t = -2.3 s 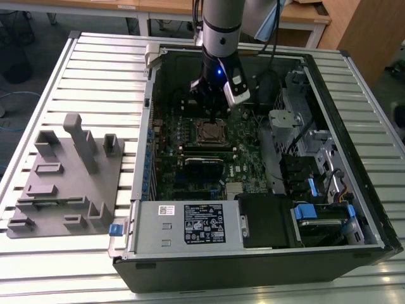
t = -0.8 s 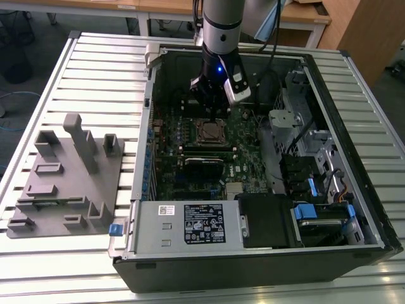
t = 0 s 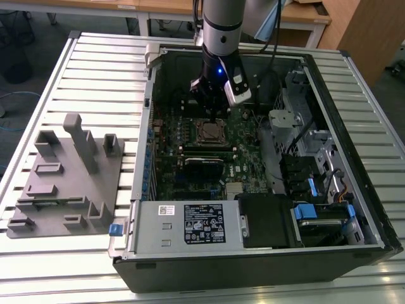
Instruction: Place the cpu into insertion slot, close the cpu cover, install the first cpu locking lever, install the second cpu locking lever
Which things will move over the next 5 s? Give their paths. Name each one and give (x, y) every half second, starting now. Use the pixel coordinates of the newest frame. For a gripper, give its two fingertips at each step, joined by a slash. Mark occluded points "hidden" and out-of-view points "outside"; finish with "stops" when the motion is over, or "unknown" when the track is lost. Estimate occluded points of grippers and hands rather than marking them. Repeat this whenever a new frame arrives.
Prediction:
black robot gripper: (211, 123)/(214, 122) (211, 123)/(214, 122) (211, 123)/(214, 123) (211, 123)/(214, 123) (211, 123)/(214, 123) (212, 125)/(215, 125) (212, 128)/(215, 128) (212, 131)/(216, 131) (213, 133)/(216, 132) stops

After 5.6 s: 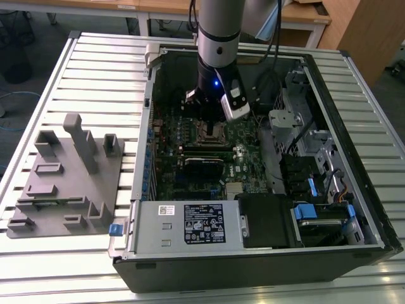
black robot gripper: (208, 136)/(211, 135) (206, 139)/(209, 138) (205, 141)/(208, 140) (205, 141)/(208, 141) (205, 142)/(208, 141) (204, 142)/(207, 141) (204, 142)/(207, 142) (203, 143)/(206, 143) (202, 144)/(205, 144) stops

